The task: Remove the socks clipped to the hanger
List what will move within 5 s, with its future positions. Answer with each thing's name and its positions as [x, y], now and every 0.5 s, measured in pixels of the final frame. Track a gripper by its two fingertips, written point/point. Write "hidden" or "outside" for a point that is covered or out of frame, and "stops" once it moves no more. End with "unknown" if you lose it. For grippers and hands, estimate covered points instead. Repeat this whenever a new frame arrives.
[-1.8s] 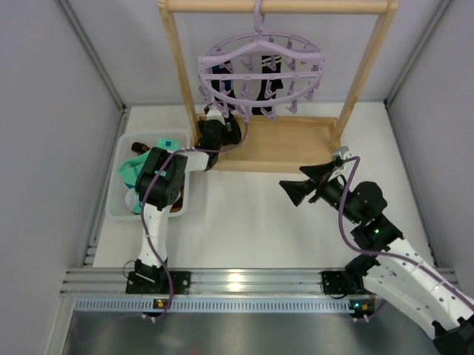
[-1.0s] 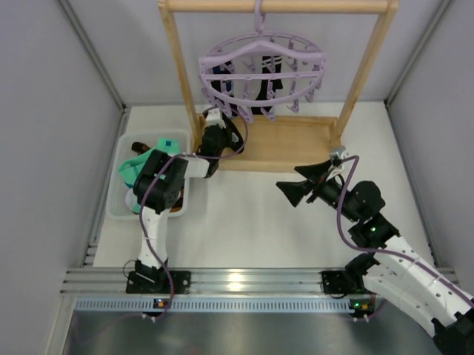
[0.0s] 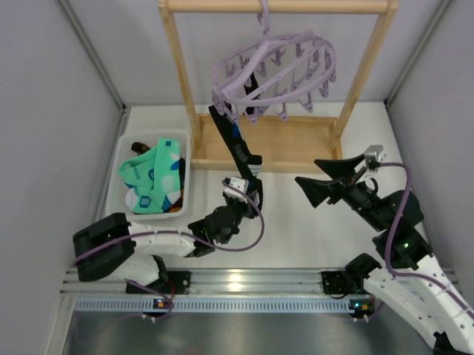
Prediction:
black sock with blue and grey patches: [240, 152] [254, 167] [281, 164] [284, 170] [284, 173] [277, 183] [247, 183] [203, 171] [155, 167] [147, 181] [145, 183]
black sock with white stripes: [251, 90] [211, 109] [230, 151] [216, 130] [217, 129] [215, 129] [209, 132] [214, 136] [219, 139] stops
purple round clip hanger: [273, 73] [260, 64] [260, 66] [263, 65] [262, 63] [259, 62] [259, 64] stops
robot's left gripper: [256, 190]/[256, 190] [265, 206]/[265, 206] [282, 212]/[282, 212] [291, 217]/[291, 217] [292, 217]/[292, 217] [292, 218]/[292, 218] [275, 217]/[275, 217] [200, 162]/[200, 162] [148, 145]/[148, 145] [146, 178]/[146, 178] [129, 176]/[148, 158]
robot's right gripper: [297, 175]/[315, 159] [273, 146]/[294, 135] [267, 128]/[294, 119] [267, 121]/[290, 111] [259, 120]/[280, 110] [262, 112]/[268, 110] [260, 114]/[277, 108] [268, 130]/[297, 119] [277, 138]/[307, 128] [276, 145]/[305, 133] [279, 146]/[307, 133]

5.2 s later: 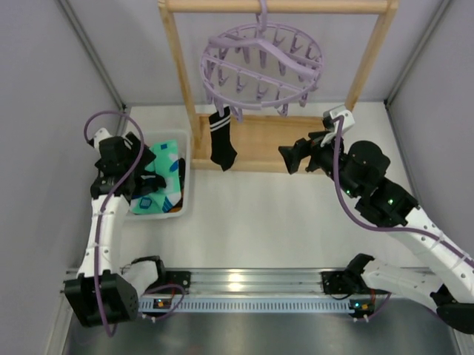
black sock with white stripes: [221, 139] [223, 140] [222, 139] [235, 144] [256, 147] [271, 151] [275, 157] hidden [272, 170] [223, 174] [163, 167]
robot's left gripper: [129, 170]/[149, 152] [192, 141]/[214, 141] [211, 143]/[229, 149] [242, 148]/[242, 148] [264, 162]/[264, 162] [276, 164]/[276, 164] [280, 168]/[280, 168] [283, 169]/[283, 169] [280, 175]/[280, 175] [218, 158]/[218, 158] [139, 140]/[139, 140]
robot's right gripper: [280, 146]/[309, 133] [280, 147]/[307, 133] [279, 151]/[305, 135] [267, 149]/[290, 134] [248, 115]/[274, 103] [251, 124]/[277, 112] [261, 126]/[284, 115] [257, 126]/[275, 118] [265, 118]/[270, 116] [261, 138]/[292, 126] [290, 155]/[322, 143]

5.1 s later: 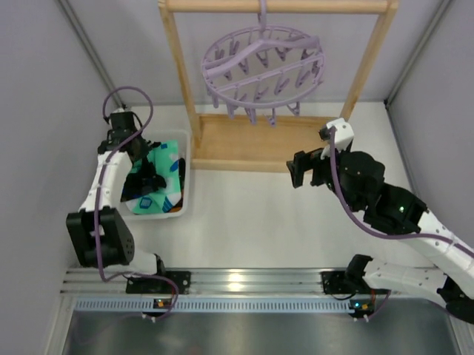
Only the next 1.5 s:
robot's left gripper: [144, 154]/[144, 154] [152, 180]/[154, 178] [131, 165]/[154, 150] [132, 165]/[160, 161]
robot's right gripper: [289, 161]/[320, 149] [292, 181]/[320, 171] [298, 176]/[327, 169] [334, 170]/[368, 170]

